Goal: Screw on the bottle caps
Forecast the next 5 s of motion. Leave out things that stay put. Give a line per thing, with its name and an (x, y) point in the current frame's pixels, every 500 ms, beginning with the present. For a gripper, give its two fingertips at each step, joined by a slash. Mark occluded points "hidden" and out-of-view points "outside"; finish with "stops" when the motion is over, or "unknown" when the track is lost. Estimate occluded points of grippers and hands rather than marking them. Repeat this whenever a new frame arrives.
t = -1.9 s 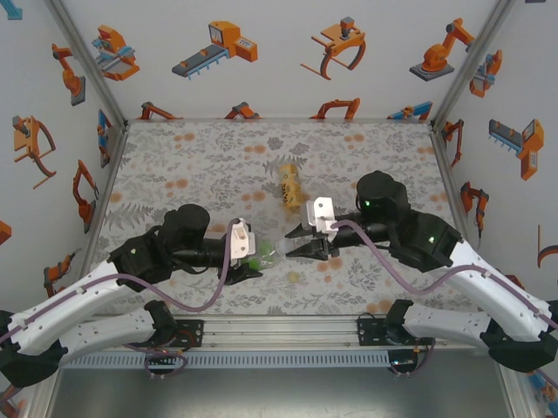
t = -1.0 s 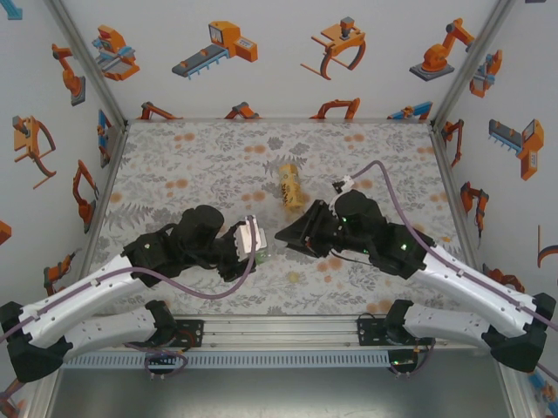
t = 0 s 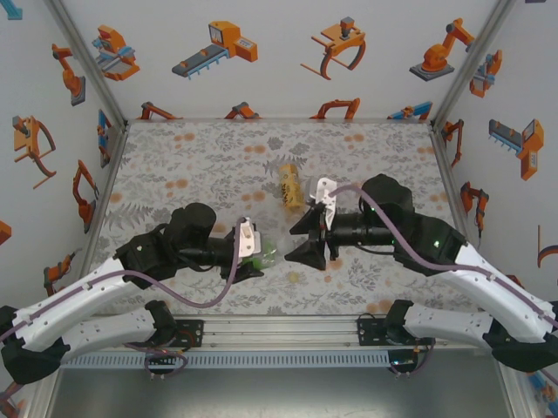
clear bottle with green label: (265, 252) (265, 253) (265, 254) (264, 254) (262, 253) (260, 250) (272, 247) (303, 229) (341, 193) (350, 174) (351, 172)
robot's left gripper: (269, 248)/(270, 269) (269, 250)/(270, 271) (268, 250)/(269, 271) (268, 250)/(268, 271) (263, 246)/(266, 267) (261, 243)/(265, 263) (264, 238)/(269, 263) (262, 234)/(268, 259) (251, 229)/(262, 251) stops
robot's right gripper: (282, 244)/(285, 223) (279, 250)/(278, 232) (278, 250)/(277, 232) (277, 248)/(276, 233) (275, 230)/(281, 222) (281, 219)/(288, 223) (287, 216)/(295, 221) (321, 196)/(332, 198) (339, 162)/(350, 162) (349, 144)/(360, 144) (350, 141)/(360, 141)

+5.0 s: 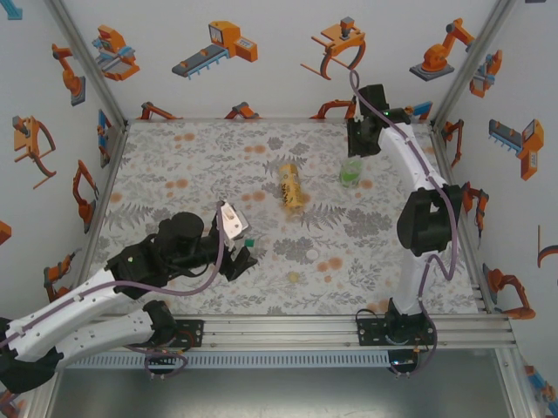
bottle with yellow label: (291, 188) (291, 188) (291, 188) (291, 188) (291, 188) (292, 189) (295, 190) (298, 192) (307, 198) (324, 212) (331, 239)
robot's left gripper: (250, 229)/(262, 250) (248, 230)/(260, 251) (239, 228)/(253, 249) (234, 233)/(247, 253) (226, 238)/(239, 257) (221, 240)/(236, 259) (218, 243)/(233, 262) (216, 241)/(232, 260) (218, 239)/(234, 258) (229, 233)/(245, 251) (238, 233)/(254, 252)
robot's right gripper: (350, 141)/(360, 141) (349, 142)/(362, 142) (349, 124)/(363, 124) (305, 156)/(323, 155) (284, 173)/(310, 173) (281, 183)/(306, 183) (285, 191)/(302, 190) (286, 191)/(302, 190) (301, 202)/(317, 197) (327, 220)/(337, 204) (339, 247)/(336, 228)

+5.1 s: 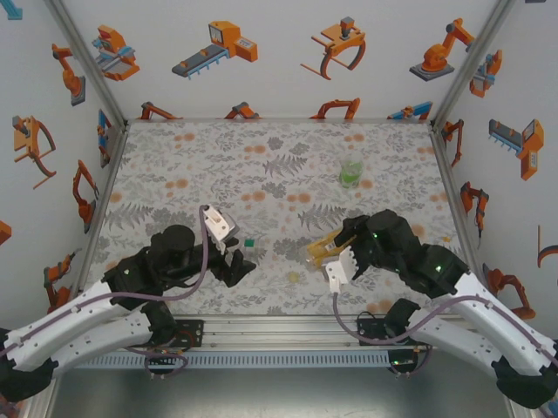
bottle with yellow label: (330, 246) (314, 236) (301, 225) (299, 223) (298, 222) (294, 226) (286, 226) (273, 226) (259, 225) (247, 223) (243, 221)
robot's left gripper: (243, 233)/(257, 253) (266, 227)/(278, 248) (290, 231)/(300, 250) (298, 238)/(304, 253) (299, 238)/(305, 252) (291, 239)/(296, 253) (283, 240)/(290, 253) (267, 239)/(275, 252) (248, 233)/(257, 245) (243, 232)/(253, 244) (240, 231)/(250, 243)
robot's right gripper: (339, 251)/(332, 233) (319, 240)/(304, 233) (298, 237)/(283, 233) (295, 235)/(279, 232) (294, 235)/(279, 232) (290, 238)/(275, 236) (301, 235)/(275, 227) (304, 229)/(286, 210) (301, 206)/(319, 174) (305, 212)/(335, 197) (304, 240)/(322, 238)

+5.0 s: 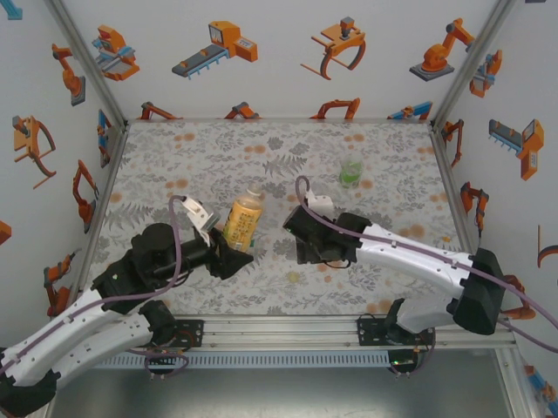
bottle with yellow label: (242, 221) (219, 223) (202, 225) stops
robot's left gripper: (240, 231)/(250, 243) (222, 232)/(232, 244) (202, 234)/(213, 246) stops
robot's right gripper: (303, 241)/(321, 240) (285, 261)/(299, 259) (284, 264)/(296, 263) (285, 263)/(297, 263) stops

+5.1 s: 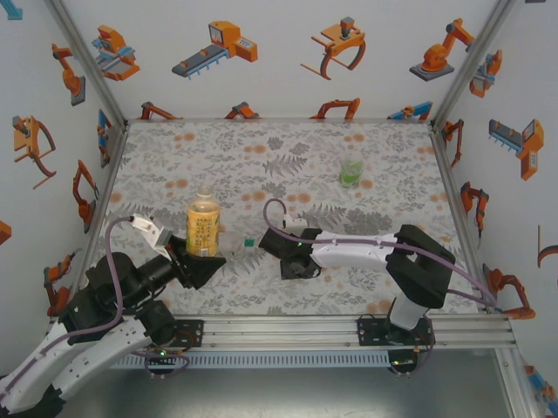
bottle with yellow label: (203, 225) (204, 225) (204, 225) (204, 225) (204, 225) (204, 225) (204, 225) (206, 225) (211, 226) (236, 240) (246, 257)
pale yellow bottle cap: (294, 277) hidden hidden (297, 273) (298, 275) (298, 276) (298, 278) (298, 277) (299, 277) hidden (302, 246)
robot's left gripper: (205, 235)/(216, 245) (206, 235)/(217, 245) (205, 234)/(217, 244) (205, 235)/(217, 244) (204, 235)/(216, 244) (204, 235)/(215, 244) (205, 235)/(217, 244) (206, 235)/(218, 244) (213, 236)/(225, 245) (232, 245)/(241, 262) (239, 256)/(242, 277)
robot's right gripper: (288, 262)/(299, 261) (293, 260)/(298, 260) (294, 258)/(300, 260) (301, 254)/(311, 258) (291, 254)/(302, 254) (290, 260)/(302, 259) (291, 263)/(303, 262) (291, 264)/(302, 263) (291, 259)/(301, 258) (291, 227)/(301, 224) (294, 241)/(299, 230)

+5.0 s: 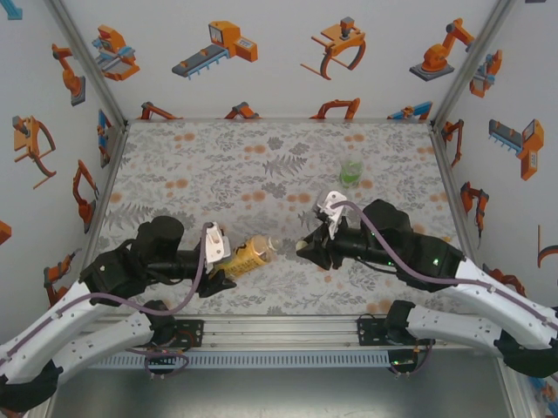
bottle with yellow label: (246, 257) (252, 263) (250, 266) (252, 269) (257, 274) (261, 277) (259, 279) (255, 281) (251, 283) (246, 271) (241, 251)
pale yellow bottle cap: (302, 246) (292, 259) (287, 260) (287, 263) (292, 267) (295, 269) (294, 271) (290, 275) (285, 279) hidden hidden
robot's left gripper: (239, 256)/(242, 277) (242, 259)/(242, 281) (242, 261)/(242, 283) (244, 265)/(243, 287) (250, 272)/(247, 293) (252, 277)/(248, 297) (253, 280)/(250, 299) (251, 282)/(248, 300) (244, 277)/(242, 298) (241, 269)/(240, 290) (243, 247)/(246, 268)
robot's right gripper: (294, 241)/(299, 230) (287, 261)/(287, 246) (282, 261)/(281, 246) (285, 266)/(283, 250) (290, 274)/(287, 258) (290, 277)/(287, 261) (289, 277)/(286, 261) (287, 279)/(284, 264) (278, 272)/(281, 261) (270, 267)/(277, 268) (276, 252)/(283, 254)

